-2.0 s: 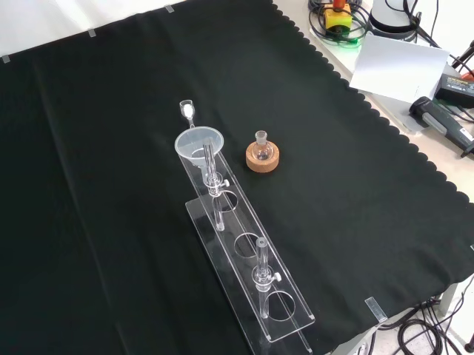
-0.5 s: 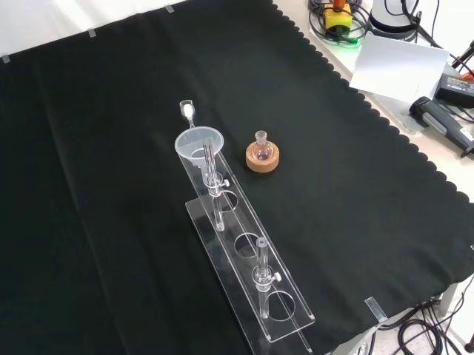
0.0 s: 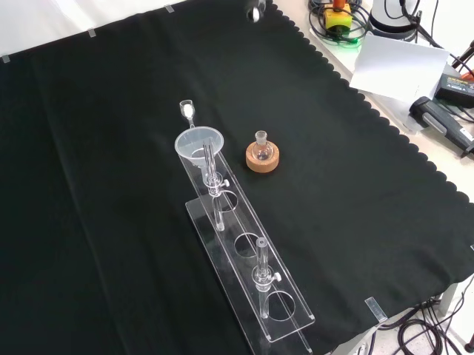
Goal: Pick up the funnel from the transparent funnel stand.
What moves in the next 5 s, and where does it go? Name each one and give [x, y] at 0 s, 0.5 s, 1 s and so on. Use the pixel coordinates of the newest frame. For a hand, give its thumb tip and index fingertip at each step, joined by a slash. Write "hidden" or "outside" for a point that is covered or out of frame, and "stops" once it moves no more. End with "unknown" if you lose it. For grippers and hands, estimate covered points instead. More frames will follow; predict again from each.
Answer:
white five-fingered robot hand: [253, 19]/[164, 0] [242, 54]/[150, 23] [230, 87]/[141, 54] [235, 112]/[145, 85] [239, 138]/[152, 123] [236, 150]/[152, 140] [235, 154]/[153, 145] [235, 156]/[154, 148] [235, 159]/[156, 152] [236, 159]/[157, 151] [232, 160]/[155, 149]

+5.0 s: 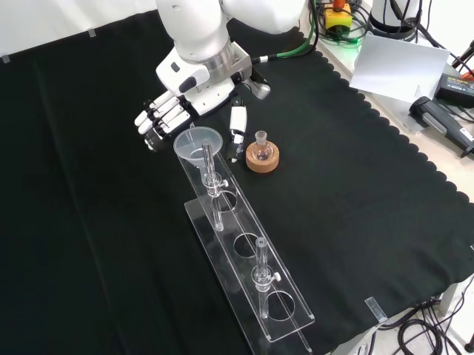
white five-fingered robot hand: [232, 160]/[155, 149] [227, 159]/[152, 145] [219, 155]/[150, 141] [223, 152]/[149, 141] [226, 149]/[148, 141] [227, 145]/[147, 143] [234, 147]/[153, 148] [237, 151]/[157, 154] [234, 154]/[154, 154] [230, 150]/[152, 148] [231, 158]/[156, 153]

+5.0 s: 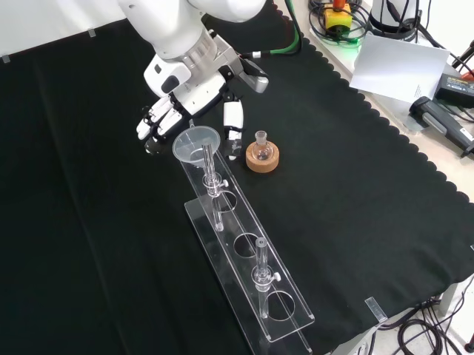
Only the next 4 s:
translucent plastic funnel: [197, 149] [200, 148] [202, 147] [202, 145] [203, 142] [201, 133] [198, 121] [190, 104] [185, 85]
white five-fingered robot hand: [231, 158]/[156, 153] [230, 157]/[164, 151] [229, 155]/[170, 148] [229, 151]/[172, 144] [230, 148]/[174, 139] [230, 139]/[172, 129] [226, 127]/[168, 117] [221, 109]/[160, 100] [217, 91]/[155, 80]

